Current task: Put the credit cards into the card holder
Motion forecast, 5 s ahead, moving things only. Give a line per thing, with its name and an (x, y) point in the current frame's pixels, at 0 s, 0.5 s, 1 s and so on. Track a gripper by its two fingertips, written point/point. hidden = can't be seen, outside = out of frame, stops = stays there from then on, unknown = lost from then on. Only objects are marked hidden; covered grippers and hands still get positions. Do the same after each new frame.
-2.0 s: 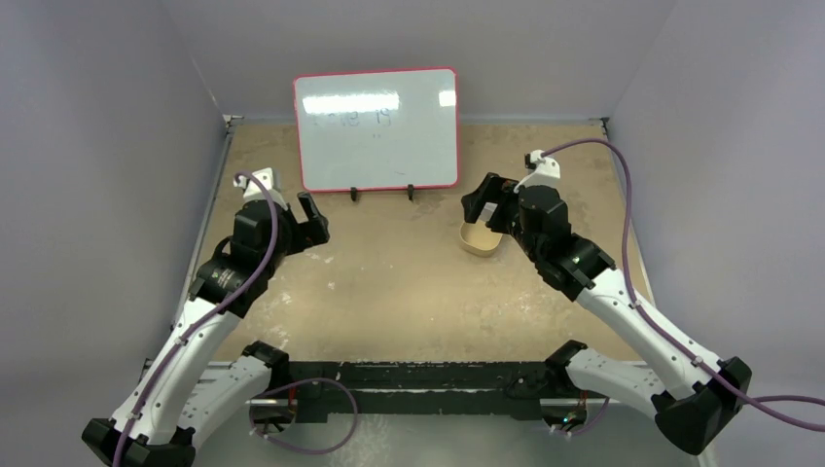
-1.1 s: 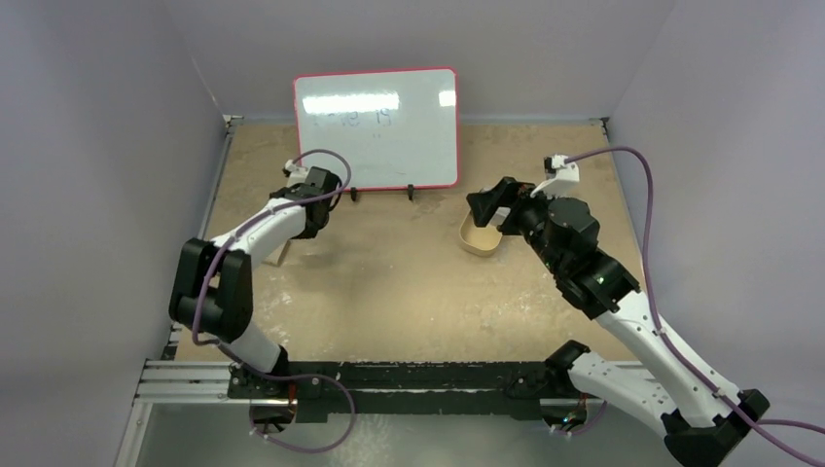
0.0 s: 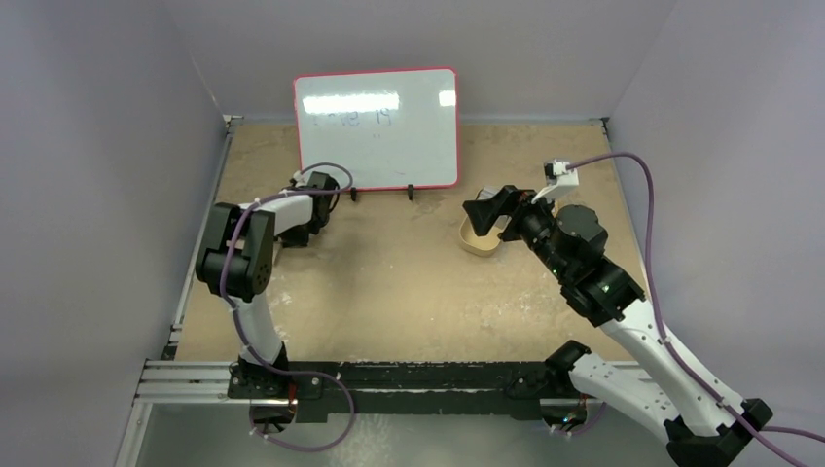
beige card holder wallet: (276, 249) hidden hidden (393, 253) (392, 265) (392, 266) (392, 266) (392, 266) (392, 265) (391, 263) (384, 255)
robot's left gripper: (267, 241)/(283, 245) (280, 242)/(281, 243) (333, 213)/(334, 213) (372, 259)/(373, 258) (361, 261)/(368, 258) (367, 242)/(376, 241) (382, 256)/(392, 257) (382, 260)/(394, 262) (385, 257)/(387, 258) (377, 241)/(378, 242) (353, 234)/(363, 234)
robot's right gripper: (466, 201)/(499, 200) (468, 208)/(500, 206) (463, 209)/(495, 207) (444, 223)/(471, 221) (422, 251)/(438, 249) (400, 249)/(410, 251) (401, 258)/(401, 258) (401, 263)/(401, 263) (402, 264)/(402, 264) (405, 268)/(405, 268) (414, 265)/(415, 266)

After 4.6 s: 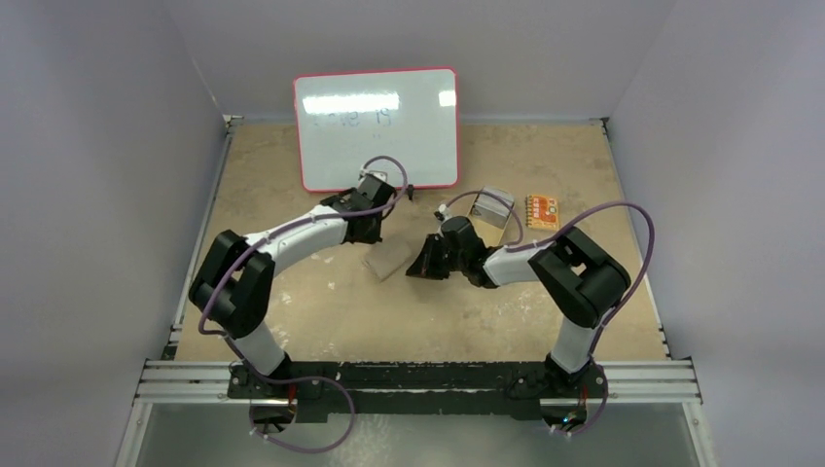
beige card holder wallet: (388, 258) (383, 255) (378, 251) (383, 250) (403, 254) (417, 266) (418, 278) (414, 288) (404, 280) (380, 259) (394, 289)
robot's left gripper: (366, 236)/(369, 236) (354, 236)/(365, 235) (351, 240)/(367, 239) (362, 243)/(368, 243) (394, 239)/(395, 239) (414, 238)/(415, 239) (413, 250)/(414, 250) (413, 259)/(414, 260) (401, 238)/(408, 239) (342, 203)/(359, 198) (352, 265)/(368, 256)
robot's right gripper: (408, 271)/(408, 271) (412, 258)/(416, 258) (411, 248)/(420, 248) (418, 246)/(428, 246) (422, 249)/(433, 247) (421, 241)/(432, 237) (426, 243)/(438, 223) (422, 273)/(421, 248) (412, 264)/(412, 264) (408, 253)/(408, 253) (421, 283)/(421, 283)

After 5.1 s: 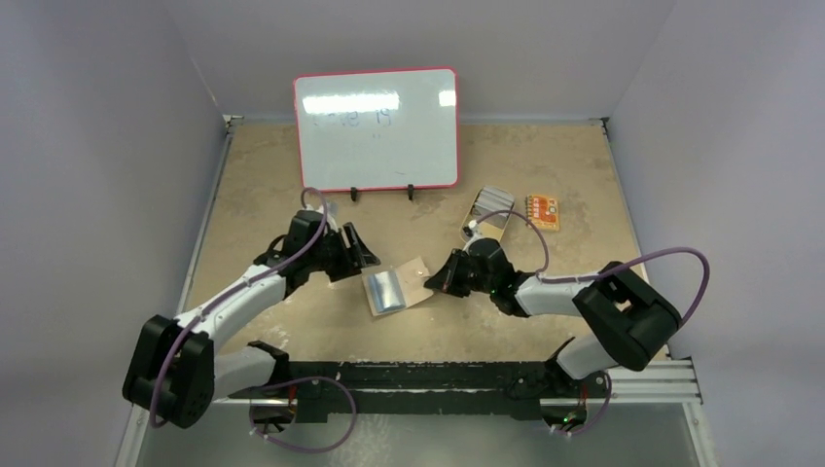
beige card holder wallet: (398, 286) (410, 284) (410, 285) (410, 284) (410, 283) (410, 283) (409, 283) (411, 281) (411, 281) (415, 275) (416, 275)
robot's left gripper: (362, 269)/(378, 261) (367, 284)/(382, 277) (376, 279)/(385, 274) (376, 284)/(383, 280) (379, 281)/(388, 276) (376, 286)/(387, 278) (377, 289)/(386, 283) (382, 280)/(385, 278) (384, 282)/(385, 281) (389, 273)/(390, 273) (392, 272)/(393, 271)
robot's right gripper: (426, 283)/(426, 283) (434, 287)/(434, 287) (435, 288)/(435, 288) (436, 288)/(436, 288) (436, 287)/(436, 287) (435, 285)/(435, 285) (435, 284)/(435, 284) (435, 284)/(436, 285) (433, 282)/(436, 283) (418, 243)/(434, 245) (397, 274)/(418, 274)

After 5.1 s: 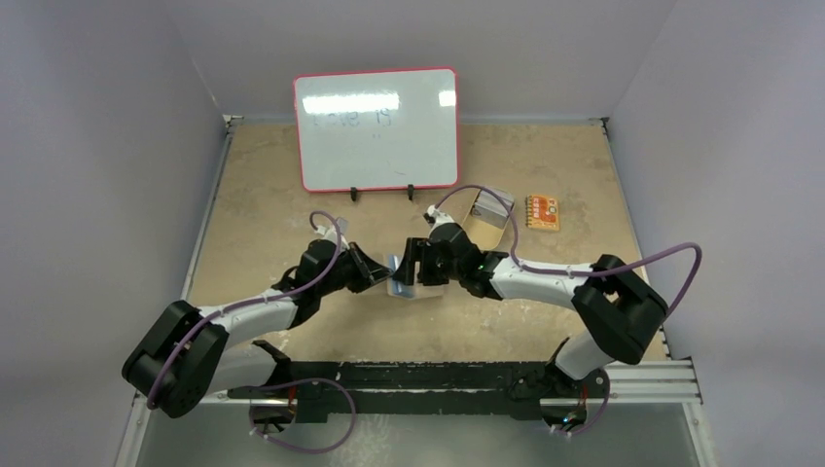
robot's right gripper: (396, 275)/(417, 275) (406, 280)/(427, 279) (425, 281)/(445, 280) (431, 278)/(451, 276) (455, 219)/(477, 214) (472, 217)/(490, 201) (490, 215)/(503, 202) (496, 209)/(503, 202) (497, 207)/(502, 201) (499, 200)/(502, 197) (492, 204)/(492, 204)

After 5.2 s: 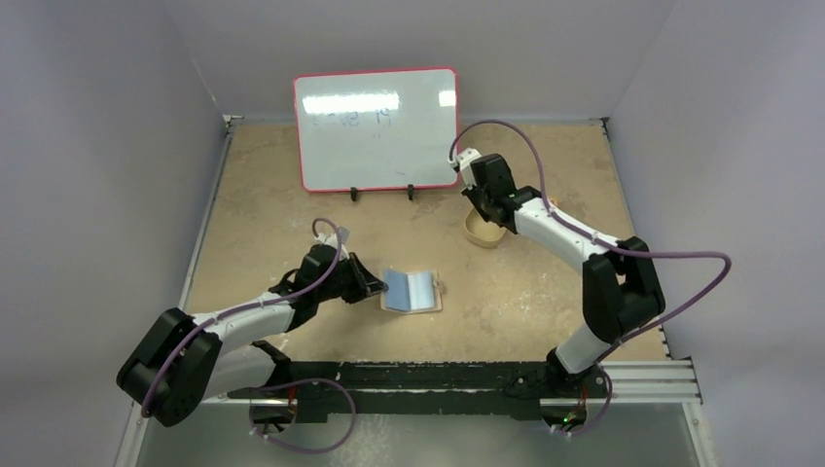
silver credit card: hidden hidden (416, 260) (413, 279) (413, 281) stops
robot's left gripper: (385, 286)/(386, 286) (380, 284)/(381, 283) (378, 286)/(379, 286) (374, 290)/(378, 288) stops
robot's right gripper: (490, 204)/(490, 204) (445, 211)/(445, 211) (419, 266)/(419, 266) (417, 278)/(417, 278) (418, 281)/(418, 281) (421, 281)/(421, 281) (423, 279)/(423, 279) (417, 281)/(417, 281) stops

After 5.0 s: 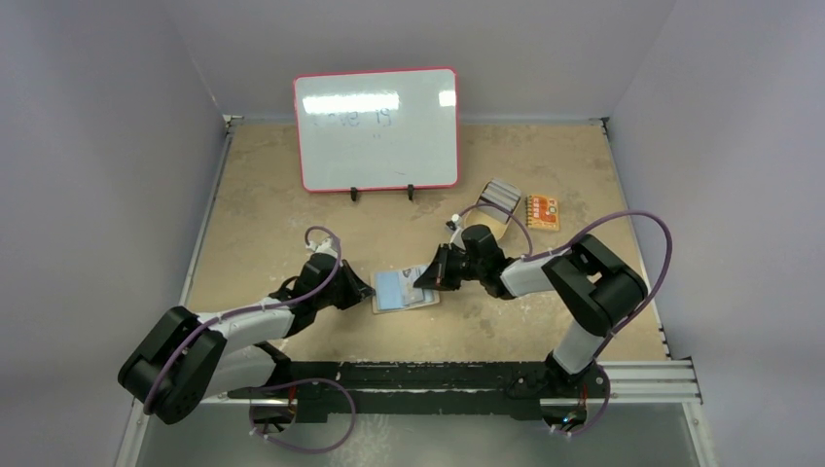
silver credit card: (412, 285) (407, 285) (404, 288) (401, 288) (398, 289) stops
robot's left gripper: (373, 291)/(374, 290) (375, 290)/(375, 290) (375, 290)/(376, 290) (375, 290)/(376, 290) (375, 290)/(376, 290) (374, 290)/(375, 290) (374, 291)/(375, 290) (375, 290)/(376, 289) (373, 288)/(377, 286) (362, 252)/(383, 248) (337, 247)/(364, 249)
robot's right gripper: (415, 284)/(415, 284) (409, 284)/(409, 284) (406, 285)/(409, 285) (412, 283)/(422, 284) (399, 288)/(406, 288) (397, 289)/(405, 288) (398, 284)/(409, 283) (394, 288)/(401, 287) (407, 242)/(419, 238) (461, 185)/(475, 177) (485, 201)/(496, 191)

